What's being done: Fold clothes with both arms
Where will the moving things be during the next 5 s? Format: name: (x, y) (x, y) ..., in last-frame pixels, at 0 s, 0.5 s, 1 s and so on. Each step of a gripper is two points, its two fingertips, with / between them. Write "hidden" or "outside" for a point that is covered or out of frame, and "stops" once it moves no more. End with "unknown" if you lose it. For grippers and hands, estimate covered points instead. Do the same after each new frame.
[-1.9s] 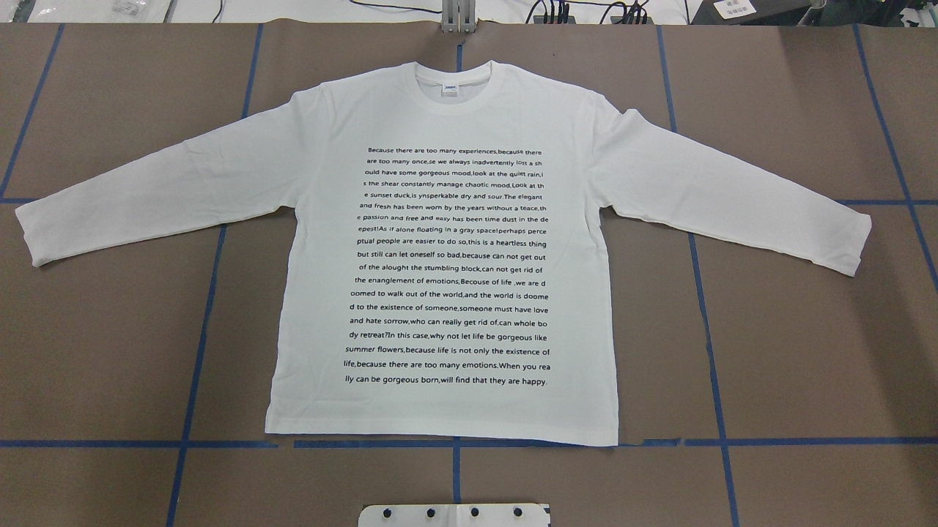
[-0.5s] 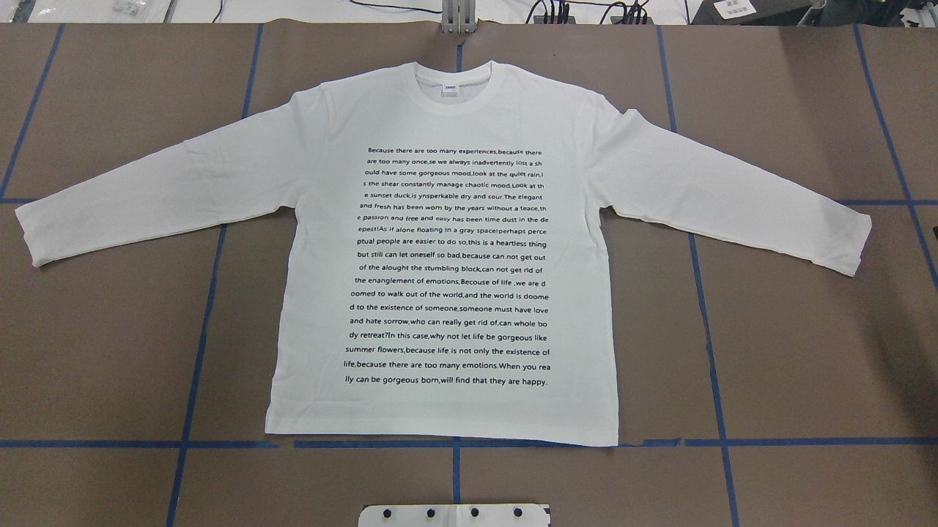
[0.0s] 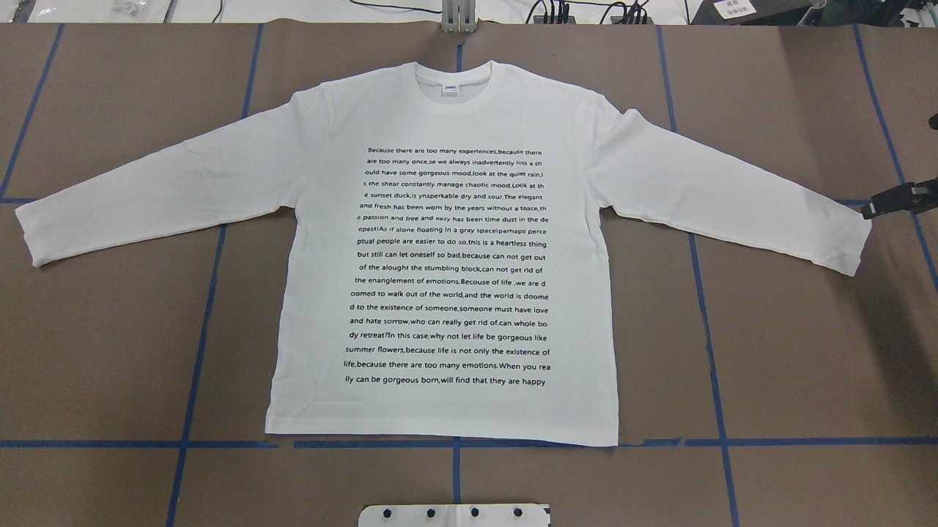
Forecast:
white long-sleeve printed shirt: (446, 249) (446, 249) (446, 249) (446, 249) (446, 249) (446, 248) (440, 247) (428, 247) (416, 250) stops
robot's right gripper: (862, 214)/(908, 209) (843, 224)/(886, 219) (837, 229)/(877, 224) (840, 227)/(861, 225) (853, 210)/(854, 210) (844, 174)/(845, 174) (771, 120)/(772, 120) (666, 83)/(667, 83) (531, 58)/(532, 58) (424, 73)/(425, 74) (376, 104)/(377, 104)

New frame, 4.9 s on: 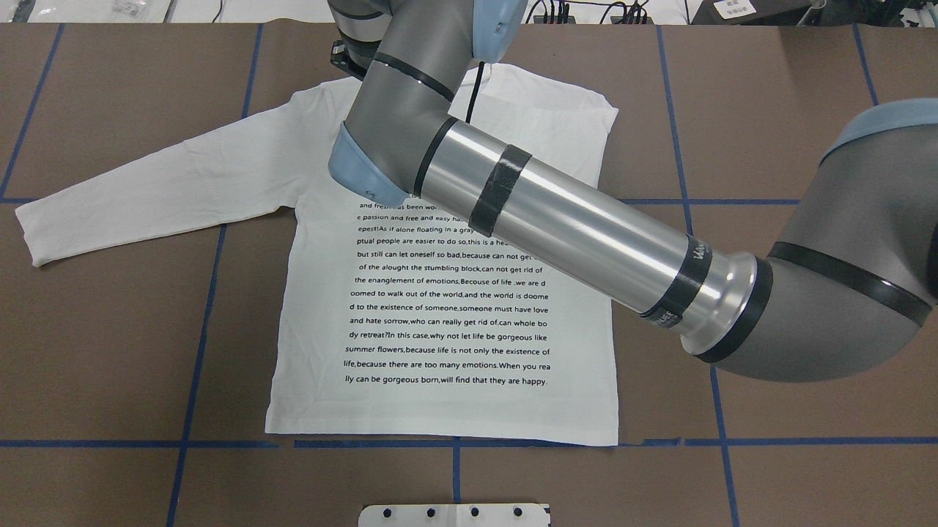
robot's left gripper: outside outside outside outside outside outside outside outside outside/(43, 266) (18, 256)/(59, 270) (29, 256)/(60, 268)
robot's right gripper: (380, 100)/(382, 100) (354, 108)/(357, 109) (331, 102)/(361, 110) (336, 91)/(396, 101) (428, 68)/(489, 67) (538, 64)/(596, 56) (713, 80)/(766, 62) (879, 132)/(929, 107) (909, 152)/outside stops

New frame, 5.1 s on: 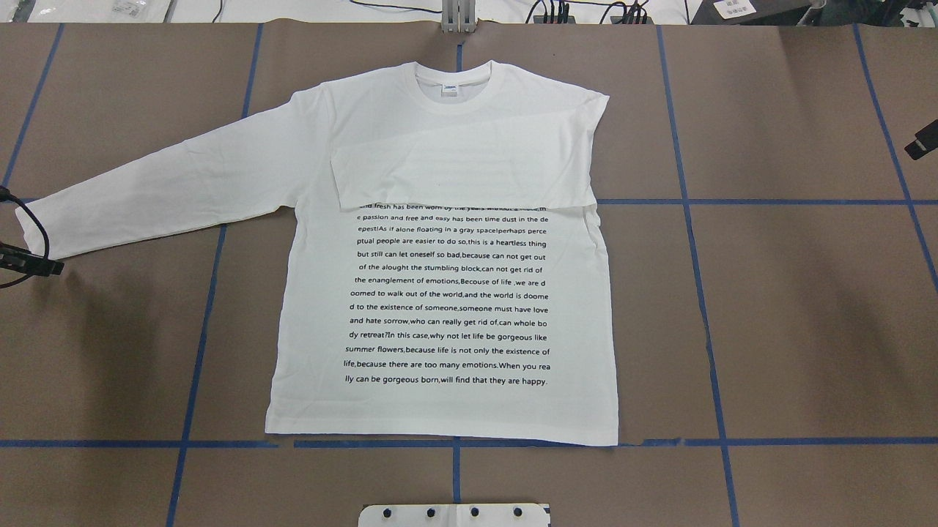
white long-sleeve printed shirt: (410, 252) (410, 252) (412, 252) (418, 252) (424, 252) (433, 252) (441, 255) stops
robot's left gripper: (29, 257)/(59, 268) (29, 257)/(57, 267) (44, 262)/(44, 262) (55, 240)/(56, 240) (101, 146)/(102, 146) (225, 61)/(226, 61) (378, 89)/(378, 88) (468, 152)/(468, 152) (517, 200)/(517, 200) (516, 233)/(549, 233) (452, 214)/(505, 215)
robot's right gripper: (910, 153)/outside (910, 153)/outside (909, 152)/outside (909, 151)/outside (910, 152)/outside (910, 153)/outside (915, 151)/outside (922, 150)/outside (925, 149)/outside (917, 145)/outside (819, 133)/(874, 116)

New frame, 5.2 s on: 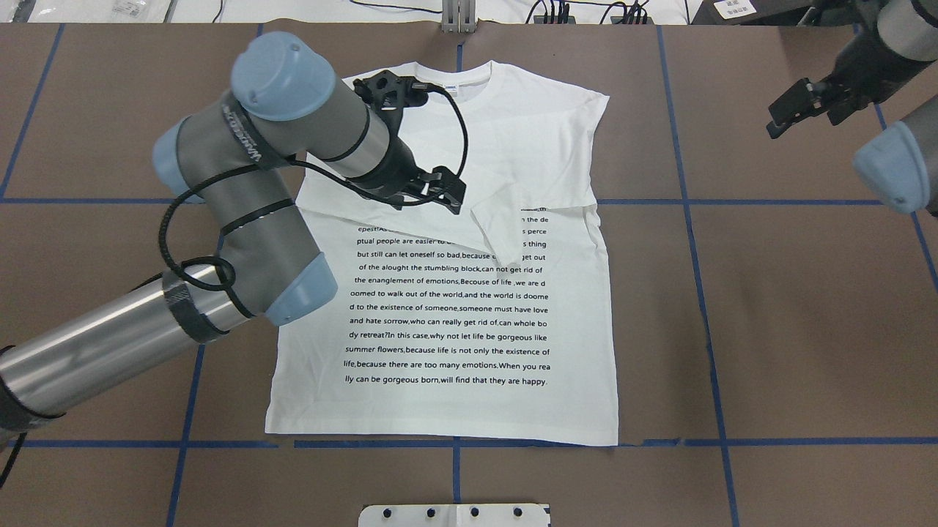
robot's left gripper: (405, 204)/(458, 208) (286, 174)/(335, 189) (224, 166)/(269, 185) stops
robot's right gripper: (768, 133)/(824, 120) (644, 155)/(703, 147) (532, 175)/(590, 171) (466, 187)/(517, 186) (455, 201)/(501, 200) (458, 210)/(495, 208) (465, 211)/(490, 209) (470, 212)/(487, 211) (489, 209)/(489, 209) (529, 206)/(530, 206) (569, 208)/(572, 207)

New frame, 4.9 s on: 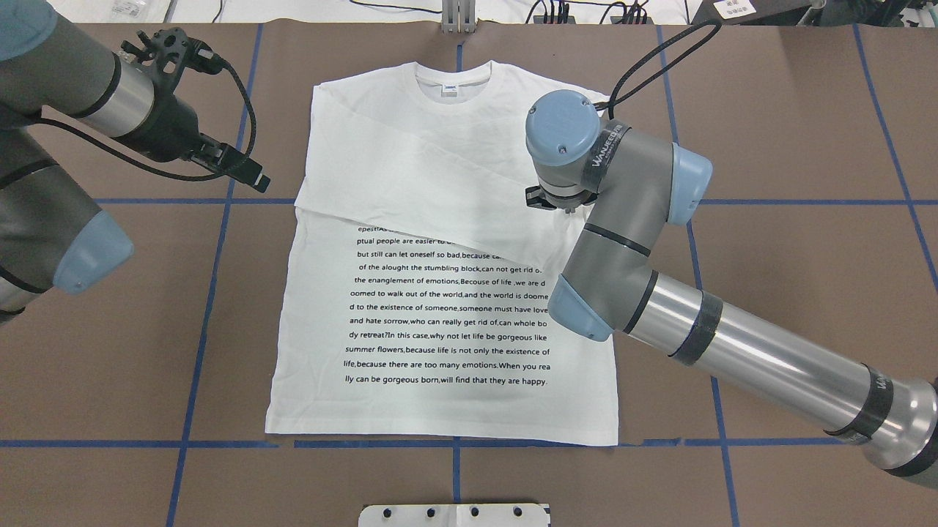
robot's left gripper: (221, 167)/(266, 186) (213, 173)/(261, 187) (210, 231)/(264, 236) (249, 327)/(304, 325) (261, 403)/(314, 397) (263, 416)/(308, 412) (264, 419)/(305, 416) (277, 421)/(297, 419) (292, 420)/(294, 420) (302, 429)/(304, 428) (304, 429)/(306, 429)
robot's right gripper: (567, 208)/(568, 208) (549, 215)/(588, 210) (576, 280)/(635, 278) (591, 360)/(649, 363) (592, 390)/(649, 393) (592, 391)/(649, 394) (592, 391)/(649, 395) (591, 392)/(649, 395) (595, 401)/(652, 406) (582, 429)/(638, 443) (586, 429)/(628, 445)

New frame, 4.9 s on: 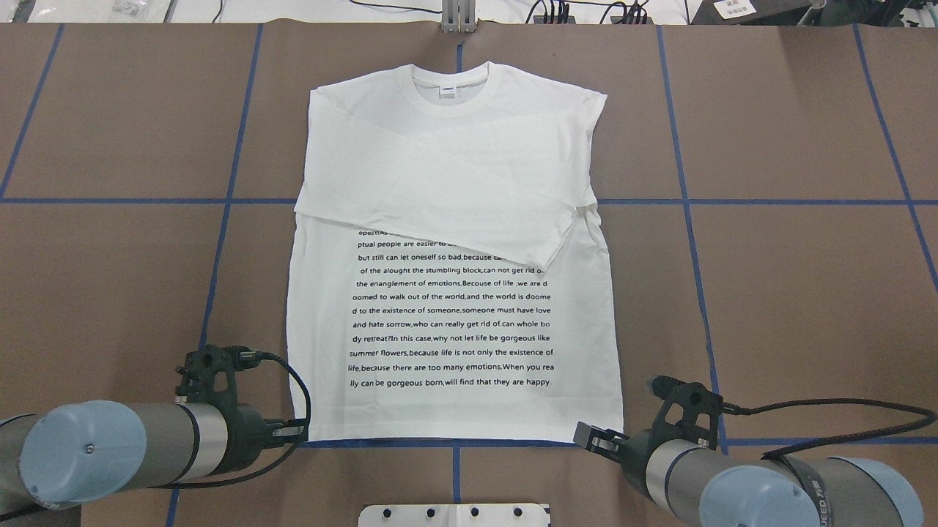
white long-sleeve printed shirt: (451, 261) (451, 261) (451, 261) (455, 266) (467, 288) (470, 311) (468, 286) (463, 245) (463, 237) stops
robot's left gripper: (304, 429)/(306, 429) (305, 429)/(306, 429) (305, 428)/(307, 428) (305, 428)/(307, 428) (297, 446)/(299, 446) (254, 462)/(257, 462) (279, 334)/(281, 334) (269, 221)/(271, 221) (290, 183)/(292, 184) (307, 173)/(309, 173) (310, 173)/(311, 173)
robot's right gripper: (585, 430)/(629, 445) (594, 422)/(633, 438) (598, 420)/(628, 432) (616, 425)/(617, 426) (657, 458)/(659, 458) (710, 440)/(712, 440) (674, 330)/(675, 330) (667, 211)/(668, 211) (630, 155)/(632, 155) (610, 142)/(611, 142) (611, 149)/(612, 149)

